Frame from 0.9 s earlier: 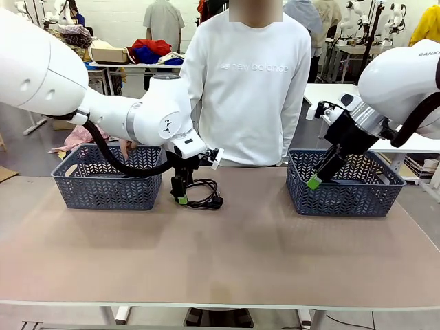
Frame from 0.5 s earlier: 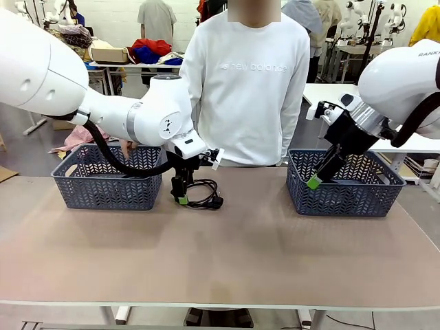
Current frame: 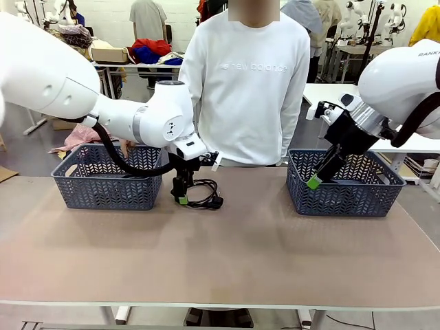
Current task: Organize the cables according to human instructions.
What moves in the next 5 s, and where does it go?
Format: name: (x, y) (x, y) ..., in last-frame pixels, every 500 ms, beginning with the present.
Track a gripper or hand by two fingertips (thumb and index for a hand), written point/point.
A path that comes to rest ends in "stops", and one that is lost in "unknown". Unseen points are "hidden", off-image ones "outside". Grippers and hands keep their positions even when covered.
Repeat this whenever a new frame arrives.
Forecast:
coiled black power cable: (199, 195) (199, 195) (199, 195) (199, 195) (199, 195) (199, 195) (199, 194) (199, 194) (200, 187) (192, 168) (165, 143)
hand on the left: (132, 147)/(126, 158) (133, 146)/(127, 157) (134, 147)/(128, 157) (136, 147)/(130, 158) (137, 148)/(131, 159) (137, 148)/(132, 160) (137, 141)/(131, 152) (137, 133)/(129, 142) (137, 127)/(128, 136) outside outside
robot's left gripper: (184, 203)/(192, 186) (187, 207)/(194, 191) (186, 212)/(194, 196) (186, 215)/(195, 200) (185, 216)/(194, 202) (185, 217)/(192, 206) (189, 213)/(192, 208) (191, 209)/(191, 209) (194, 203)/(195, 201) (197, 175)/(198, 172) (170, 147)/(170, 144)

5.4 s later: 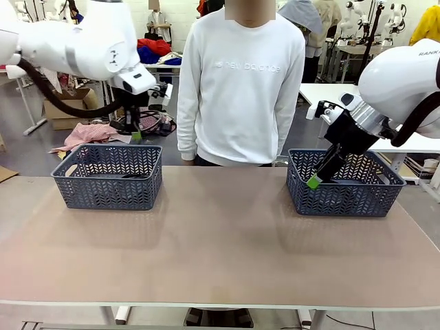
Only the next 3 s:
coiled black power cable: (143, 124) (126, 135) (122, 148) (120, 154) (119, 167) (118, 182) (118, 182)
robot's left gripper: (139, 137)/(140, 134) (118, 148)/(119, 145) (118, 162)/(119, 159) (117, 168)/(117, 165) (113, 174)/(115, 166) (110, 172)/(115, 157) (110, 163)/(116, 147)

